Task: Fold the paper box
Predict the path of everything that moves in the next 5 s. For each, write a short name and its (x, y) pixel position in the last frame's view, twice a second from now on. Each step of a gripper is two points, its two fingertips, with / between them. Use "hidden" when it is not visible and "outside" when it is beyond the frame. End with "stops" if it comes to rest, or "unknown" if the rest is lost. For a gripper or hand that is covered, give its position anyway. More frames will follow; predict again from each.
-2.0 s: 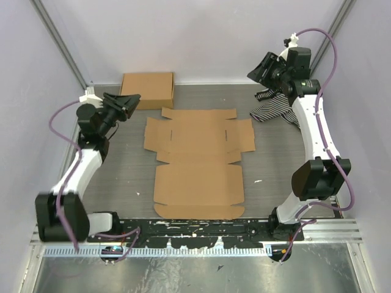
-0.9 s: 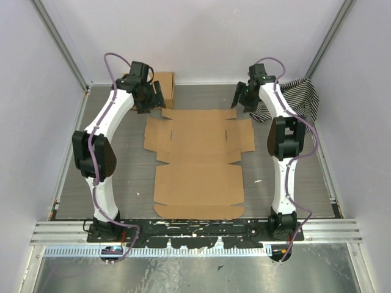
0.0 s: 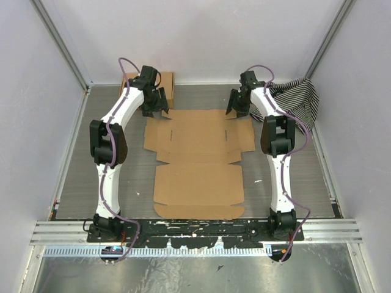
robot's left gripper: (153, 116)/(166, 112) (153, 117)/(166, 114) (151, 120)/(164, 117) (154, 119)/(166, 116) (159, 119)/(170, 116) (164, 115)/(174, 112) (172, 115)/(181, 111) (176, 115)/(184, 111) (179, 115)/(188, 111) (180, 120)/(189, 116) (162, 106)/(176, 100)
robot's right gripper: (226, 114)/(235, 117) (230, 115)/(231, 116) (232, 113)/(233, 113) (231, 113)/(232, 113) (231, 114)/(232, 114) (231, 114)/(231, 114) (223, 114)/(229, 114) (218, 112)/(226, 113) (215, 119)/(223, 120) (215, 119)/(223, 119) (219, 103)/(232, 105)

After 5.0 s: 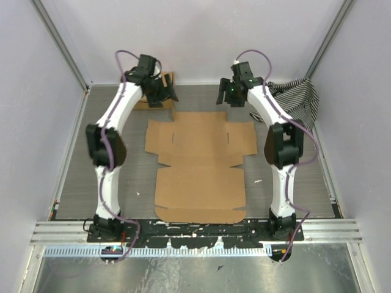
robot's left gripper: (163, 106)/(177, 100) (148, 154)/(162, 150) (148, 159)/(162, 155) (151, 162)/(165, 157) (156, 158)/(169, 154) (152, 156)/(166, 152) (153, 159)/(166, 156) (161, 159)/(172, 155) (173, 154)/(184, 151) (181, 156)/(192, 153) (181, 156)/(192, 153)
robot's right gripper: (218, 103)/(232, 106) (231, 142)/(243, 145) (232, 154)/(244, 158) (229, 159)/(241, 162) (226, 150)/(237, 153) (228, 150)/(242, 153) (230, 160)/(244, 162) (224, 153)/(236, 155) (221, 151)/(233, 153) (217, 159)/(229, 161) (215, 157)/(228, 158)

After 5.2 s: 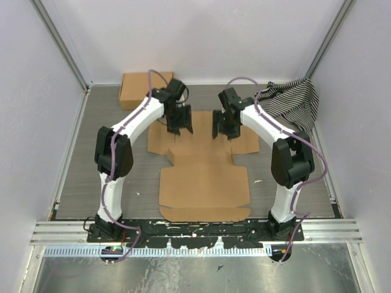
brown cardboard box blank: (204, 165) (204, 165) (204, 165) (204, 164) (201, 153) (201, 152) (201, 152) (201, 152) (201, 155) (203, 155) (205, 143)
robot's left gripper: (179, 134)/(191, 132) (168, 113)/(178, 110) (170, 112)/(176, 110) (171, 110)/(171, 110) (169, 94)/(169, 94) (169, 100)/(169, 100) (172, 100)/(172, 100) (173, 99)/(173, 99) (172, 98)/(173, 98) (157, 90)/(172, 94) (159, 102)/(170, 104)
robot's right gripper: (215, 138)/(228, 139) (235, 115)/(248, 118) (235, 116)/(248, 119) (235, 116)/(247, 119) (235, 109)/(248, 111) (239, 97)/(252, 99) (240, 101)/(251, 103) (243, 109)/(247, 110) (245, 113)/(245, 113) (243, 114)/(243, 114) (237, 106)/(237, 106)

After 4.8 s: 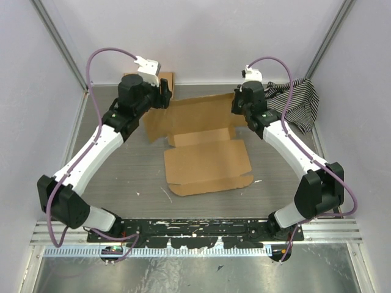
brown cardboard box blank: (203, 142) (206, 144) (206, 144) (206, 144) (202, 147) (199, 148) (196, 150) (192, 151) (194, 156) (191, 166) (184, 149)
robot's left gripper: (158, 90)/(171, 93) (159, 106)/(168, 107) (167, 111)/(174, 111) (169, 111)/(172, 111) (171, 110)/(171, 110) (167, 120)/(167, 120) (165, 112)/(165, 112) (163, 112)/(163, 112) (161, 118)/(161, 118) (158, 125)/(158, 125) (160, 109)/(160, 109)
robot's right gripper: (235, 102)/(235, 102) (238, 105)/(238, 105) (238, 106)/(238, 106) (237, 106)/(237, 106) (232, 109)/(240, 110) (266, 98)/(275, 100) (262, 117)/(268, 118) (250, 125)/(256, 125) (239, 133)/(246, 133) (233, 133)/(239, 132) (229, 132)/(235, 130)

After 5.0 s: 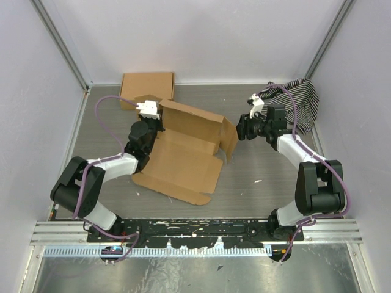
brown cardboard box blank: (183, 149) (183, 151) (182, 152) (182, 152) (182, 152) (184, 151) (185, 152) (186, 152) (188, 153) (191, 154) (195, 152)
robot's left gripper: (160, 109)/(160, 109) (158, 116)/(158, 116) (159, 115)/(159, 115) (160, 117)/(160, 117) (160, 116)/(160, 116) (160, 115)/(160, 115) (160, 117)/(160, 117) (161, 118)/(161, 118) (162, 120)/(162, 120) (162, 121)/(162, 121) (160, 124)/(160, 124)
robot's right gripper: (230, 133)/(236, 131) (228, 137)/(234, 135) (230, 143)/(237, 140) (227, 142)/(233, 139) (227, 136)/(234, 133) (230, 134)/(237, 131) (227, 138)/(238, 133) (222, 137)/(235, 131) (215, 134)/(228, 127) (218, 129)/(224, 127) (226, 128)/(227, 128)

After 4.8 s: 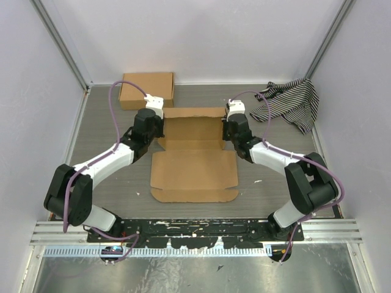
brown cardboard box blank: (194, 154) (198, 147) (212, 153) (215, 160) (214, 162) (214, 162) (214, 163) (212, 163) (205, 162) (199, 162) (195, 163)
robot's left gripper: (161, 123)/(161, 123) (147, 125)/(159, 125) (129, 103)/(144, 103) (143, 122)/(155, 123) (157, 131)/(166, 132) (168, 133)/(175, 134) (171, 133)/(178, 135) (177, 132)/(184, 134) (173, 128)/(181, 129) (168, 127)/(168, 127) (163, 133)/(163, 133)
robot's right gripper: (225, 128)/(226, 128) (234, 128)/(235, 128) (246, 129)/(246, 129) (242, 129)/(243, 128) (240, 131)/(241, 131) (240, 130)/(241, 130) (240, 130)/(240, 130) (239, 130)/(240, 130) (237, 129)/(238, 129) (232, 135)/(233, 135) (231, 137)/(232, 137)

